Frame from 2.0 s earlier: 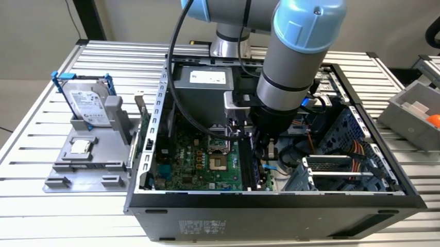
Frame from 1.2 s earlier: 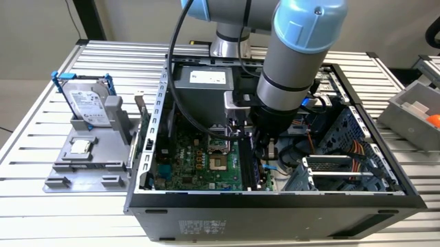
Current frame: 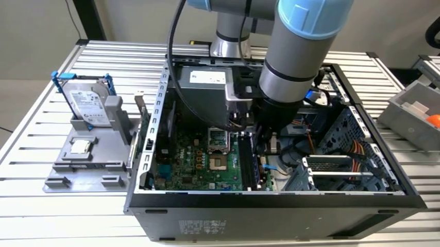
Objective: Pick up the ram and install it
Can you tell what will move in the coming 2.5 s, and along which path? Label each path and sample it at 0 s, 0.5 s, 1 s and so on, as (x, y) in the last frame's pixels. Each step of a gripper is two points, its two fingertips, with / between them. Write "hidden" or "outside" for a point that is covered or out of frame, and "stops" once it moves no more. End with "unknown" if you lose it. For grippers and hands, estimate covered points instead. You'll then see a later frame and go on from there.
gripper: (257, 151)/(257, 151) (258, 149)/(258, 149) (259, 147)/(259, 147) (260, 145)/(260, 145) (260, 143)/(260, 143) (261, 142)/(261, 142)

